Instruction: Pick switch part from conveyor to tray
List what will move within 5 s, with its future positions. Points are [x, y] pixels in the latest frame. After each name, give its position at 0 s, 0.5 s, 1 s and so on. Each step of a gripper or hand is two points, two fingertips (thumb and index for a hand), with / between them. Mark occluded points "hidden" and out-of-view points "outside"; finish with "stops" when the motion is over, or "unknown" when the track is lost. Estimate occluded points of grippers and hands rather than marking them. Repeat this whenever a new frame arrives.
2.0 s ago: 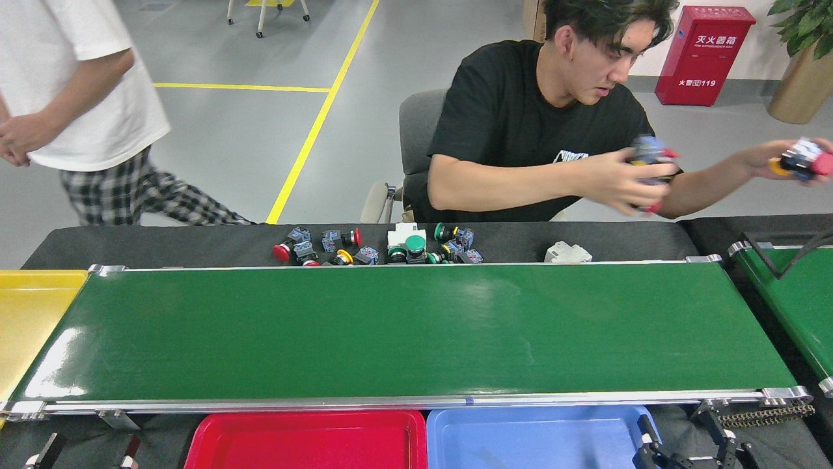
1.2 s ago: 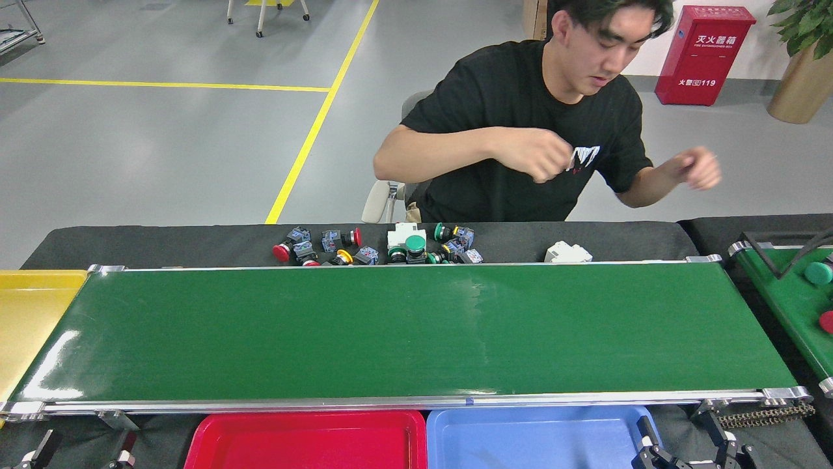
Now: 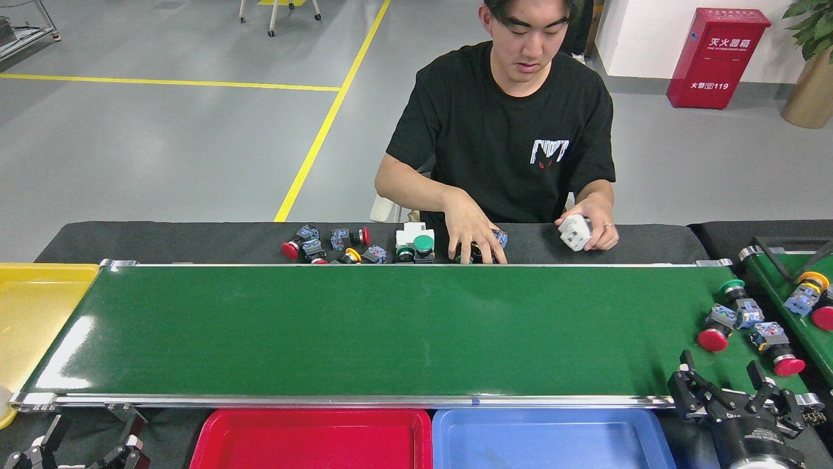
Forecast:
red push-button switch: [716, 328] [692, 330] [664, 328] [473, 370] hidden hidden hidden hidden hidden hidden hidden
red push-button switch: [777, 349] [752, 349] [724, 347] [699, 348] [674, 352] [644, 349] [618, 349] [600, 341] [580, 331] [557, 326] [389, 411]
red push-button switch: [825, 311] [776, 326] [745, 328] [721, 330] [699, 332] [669, 328] [644, 329] [621, 328] [606, 322] [589, 319] [559, 324]
green push-button switch: [742, 302] [720, 303] [694, 304] [673, 305] [649, 306] [621, 304] [595, 304] [568, 302] [541, 299] [515, 298] [491, 297]
red push-button switch: [301, 242] [304, 241] [305, 241] [305, 241] [310, 241] [305, 241] [308, 242] [303, 226] [305, 191] [489, 147] hidden
yellow push-button switch: [366, 255] [368, 254] [368, 254] [368, 254] [373, 254] [368, 254] [371, 254] [359, 250] [355, 239] [594, 162] hidden
white circuit breaker: [575, 232] hidden [819, 293] [805, 305] [774, 317] [745, 319] [719, 321] [694, 322] [670, 322] [647, 322] [620, 322]
green push-button switch: [484, 250] [479, 253] [572, 197] hidden hidden [823, 304] [799, 319] [768, 333] [741, 337] [716, 337] [689, 337]
green push-button switch: [492, 240] [490, 240] [579, 207] hidden hidden [797, 302] [776, 340] [751, 354] [727, 354] [703, 354] [675, 354]
green push-button switch: hidden hidden hidden hidden hidden hidden [738, 283] [713, 279] [691, 275] [680, 272] [675, 269]
hand on the left: [497, 232]/[505, 262] [500, 234]/[506, 254] [574, 172]/[594, 199] outside [731, 159]/[763, 165] [382, 203]/[357, 212] [349, 227]/[322, 247] [322, 222]/[296, 235] [315, 183]/[295, 199] [485, 135]/[498, 163] outside
hand on the right: [557, 223]/[587, 246] outside [638, 193]/[647, 193] outside outside [471, 186]/[471, 207] [377, 223]/[373, 244] [348, 235]/[344, 256] [357, 222]/[352, 249] [585, 137]/[575, 157] outside
robot's left gripper: [72, 420]/[139, 420] [73, 419]/[140, 420] [74, 416]/[141, 417] [74, 416]/[141, 417] [85, 414]/[151, 416] [87, 414]/[152, 417] stops
robot's right gripper: [753, 364]/[690, 355] [731, 344]/[674, 335] [671, 329]/[662, 329] [466, 367]/[434, 400] [461, 377]/[415, 414] [704, 411]/[641, 397] [658, 372]/[600, 367] [650, 353]/[594, 347] [597, 334]/[575, 333] [557, 328]/[556, 328] [408, 387]/[356, 429]

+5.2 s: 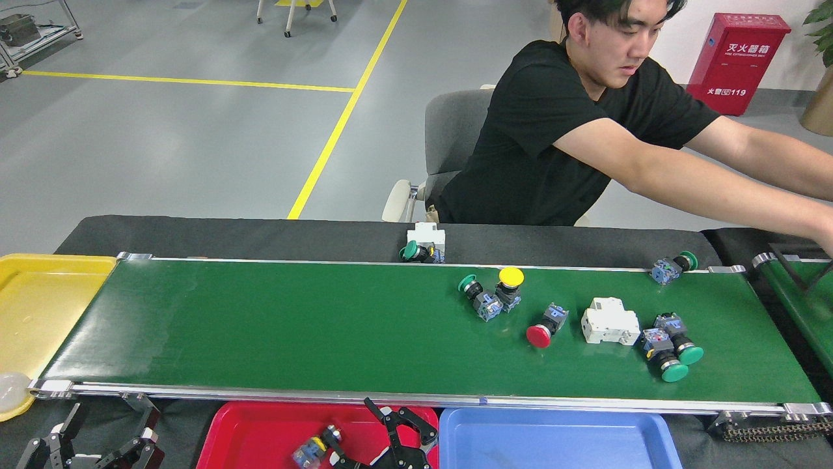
red push-button switch: [316, 448] [276, 448] hidden hidden hidden hidden hidden hidden hidden [282, 444] [280, 446]
red push-button switch: [547, 326] [518, 324] [489, 323] [468, 321] [453, 350] [437, 398] hidden hidden hidden hidden hidden
green push-button switch: [480, 297] [452, 296] [425, 295] [403, 294] [376, 294] [343, 293] [347, 282] [346, 326] [364, 455] hidden hidden
red push-button switch: hidden hidden [778, 330] [728, 351] [691, 355] [654, 349] [629, 350] [605, 351] [588, 355] [558, 349] [508, 348]
yellow push-button switch: hidden hidden [807, 301] [792, 321] [757, 335] [715, 335] [690, 336] [668, 337] [655, 343] [629, 344] [598, 343]
white circuit breaker: [609, 322] [581, 320] [552, 319] [527, 317] [497, 316] [464, 315] [439, 315] [416, 315] [401, 315] [377, 314] [347, 314]
white circuit breaker with red lever: [423, 237] [423, 237] [408, 222] [394, 201] [405, 198] [428, 204] [688, 196] [822, 309] [792, 324] [758, 337] [725, 336]
green push-button switch: [678, 337] [649, 336] [620, 335] [593, 334] [562, 332] [527, 328] [503, 328] [478, 330] [462, 331] [438, 331] [407, 330]
green push-button switch: [664, 354] [633, 353] [604, 351] [576, 350] [545, 348] [510, 345] [484, 345] [460, 347] [442, 348] [417, 346] [386, 345]
green push-button switch: [419, 251] [419, 251] [419, 248] [428, 240] [451, 237] [479, 237] [791, 187] hidden [819, 287] [799, 314] [779, 322]
green push-button switch: [673, 267] [667, 263] [648, 261] [639, 262] [634, 260] [624, 257] [625, 257] [627, 258] [642, 259] [656, 244] hidden
hand on the left: outside [581, 181]/[587, 185] [448, 205]/[419, 218] [401, 186]/[371, 205] [405, 175]/[389, 202] [428, 181]/[421, 215] [694, 171]/[709, 204] [777, 271]/[762, 293] [570, 198]/[570, 207] outside outside
hand on the right: outside [677, 164]/[701, 163] [468, 218]/[469, 237] [419, 229]/[417, 247] [441, 230]/[441, 248] [472, 234]/[476, 250] [774, 183]/[808, 176] outside [695, 207]/[712, 211] [656, 225]/[673, 235] [692, 157]/[718, 152]
robot's left gripper: [91, 409]/[155, 412] [161, 376]/[217, 394] [348, 322]/[395, 355] [374, 297]/[420, 320] [366, 301]/[411, 320] [339, 292]/[371, 299] [344, 291]/[357, 294] [341, 318]/[352, 324] [330, 418]/outside [175, 372]/[234, 385] [178, 368]/[235, 380]
robot's right gripper: [382, 400]/[330, 445] [556, 379]/[496, 376] [544, 351]/[487, 346] [490, 312]/[452, 314] [452, 312]/[452, 312] [446, 385]/[424, 398] [438, 405]/[387, 445] [646, 413]/[584, 407] [598, 369]/[541, 364] [562, 354]/[558, 353] [512, 360]/[507, 361]

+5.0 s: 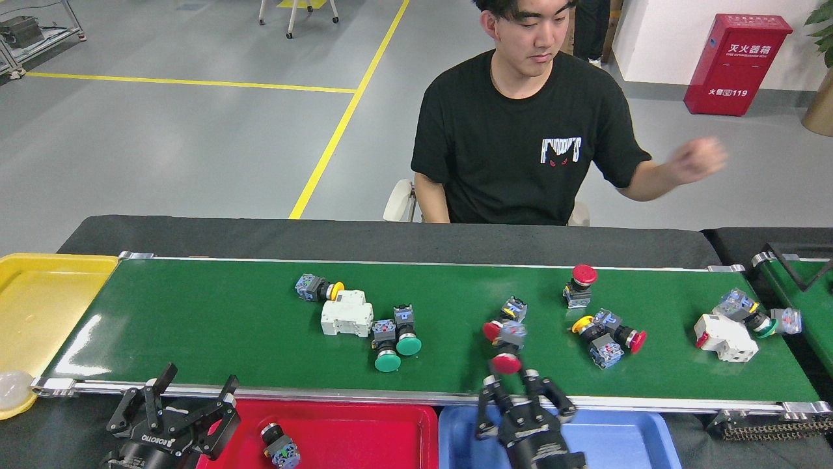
red push-button switch: [508, 348] [346, 450] [306, 457] stops
yellow push-button switch: [597, 343] [569, 341] [534, 337] [507, 335] [481, 332] [470, 324] [416, 367] [354, 460] stops
white circuit breaker: [346, 314] [321, 313] [289, 313] [274, 308] [265, 305] [273, 304] [265, 306] [266, 295] [310, 315] [420, 387] [479, 438]
white circuit breaker with red lever: [725, 336] [699, 333] [662, 328] [636, 328] [612, 328] [592, 331] [574, 330] [547, 328] [519, 328] [494, 327] [467, 327]
green push-button switch: [406, 330] [379, 330] [344, 329] [323, 328] [316, 327] [303, 327] [295, 329] [289, 326] [267, 325] [241, 324] [215, 325]
green push-button switch: [385, 345] [358, 345] [322, 345] [299, 344] [285, 344] [273, 348] [263, 352] [252, 355] [232, 357] [205, 356] [178, 356]
green push-button switch: [778, 322] [754, 330] [732, 350] [704, 349] [680, 349] [659, 353] [641, 352] [613, 350] [586, 349] [559, 349] [531, 349]
green push-button switch: hidden [812, 292] [773, 310] [732, 334] [709, 335] [689, 339] [671, 338] [644, 336] [617, 334] [591, 335] [564, 335]
robot's left gripper: [178, 368]/[235, 380] [237, 316]/[281, 338] [242, 308]/[283, 325] [247, 300]/[288, 315] [259, 297]/[288, 306] [263, 310]/[277, 314] [255, 311]/[255, 311] [251, 294]/[251, 294] [301, 323]/[301, 323] [465, 414]/[468, 417] [448, 427]/[475, 464]
robot's right gripper: [508, 361]/[503, 362] [419, 413]/[366, 456] [595, 394]/[534, 391] [549, 348]/[494, 352] [517, 326]/[483, 331] [486, 326]/[485, 326] [429, 378]/[378, 411] [489, 355]/[433, 376] [654, 396]/[591, 389] [616, 381]/[556, 381] [665, 383]/[600, 382]

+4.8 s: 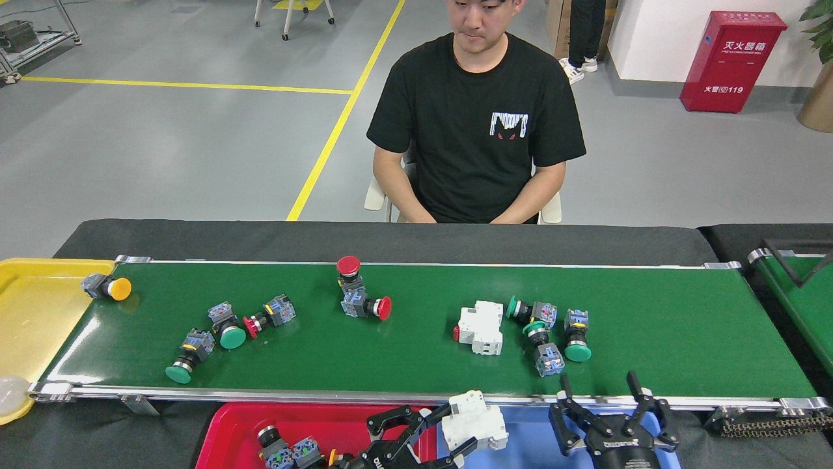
white circuit breaker: [474, 422] [485, 456] [505, 464] [501, 464] [499, 464] hidden [497, 459] stops
white circuit breaker with red lever: [479, 327] [454, 327] [434, 327] [410, 324] [382, 323] [349, 323] [320, 323] [292, 323] [268, 322] [243, 323] [218, 323]
green push-button switch: [226, 324] [202, 326] [186, 319] [166, 317] [144, 315] [111, 317] [110, 304] [151, 287] [258, 377] [336, 425] [342, 429]
green push-button switch: [190, 356] [164, 356] [149, 348] [127, 344] [102, 335] [65, 337] [32, 339] stops
green push-button switch: [544, 349] [517, 349] [496, 349] [468, 346] [455, 342] [395, 385] [344, 436] stops
green push-button switch: [577, 335] [551, 335] [530, 336] [499, 333] [473, 325] [413, 357] hidden hidden hidden hidden hidden
robot's left gripper: [461, 424]/[468, 434] [436, 423]/outside [231, 373]/[286, 390] [154, 359]/[209, 362] [110, 334]/[164, 329] [105, 322]/[155, 313] [120, 313]/[129, 311] [154, 296]/[160, 295] [257, 400]/[264, 408] [271, 407]/[309, 453] [125, 413]/[181, 423]
robot's right gripper: [636, 376]/[573, 377] [659, 384]/[596, 385] [560, 363]/[504, 376] [506, 339]/[456, 352] [465, 334]/[463, 335] [424, 366]/[374, 403] [437, 360]/[387, 398] [699, 398]/[633, 390] [748, 402]/[678, 388] [743, 402]/[674, 390] [731, 398]/[663, 389]

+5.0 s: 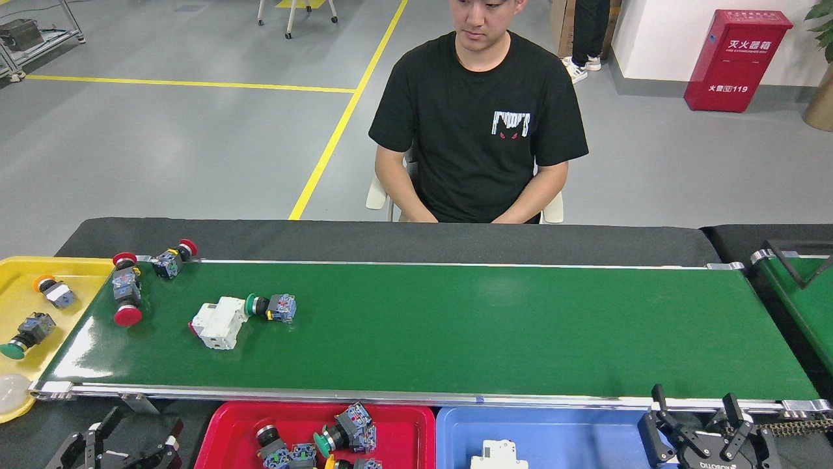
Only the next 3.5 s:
white circuit breaker with red lever: [217, 323] [195, 324] [166, 325] [155, 321] [255, 384] [411, 435] [501, 465] hidden
green push-button switch: [27, 337] [26, 338] [18, 343] stops
robot's left gripper: [125, 413]/[181, 423] [140, 346]/[194, 355] [129, 331]/[181, 333] [160, 320]/[162, 320] [263, 376]/[265, 377] [458, 426]/[472, 444] [483, 447]/outside [207, 378]/[266, 386]
robot's right gripper: [730, 398]/[663, 389] [699, 397]/[634, 392] [695, 403]/[631, 398] [696, 408]/[632, 403] [703, 413]/[637, 409] [727, 410]/[660, 404] [746, 407]/[678, 400] [728, 409]/[663, 408]

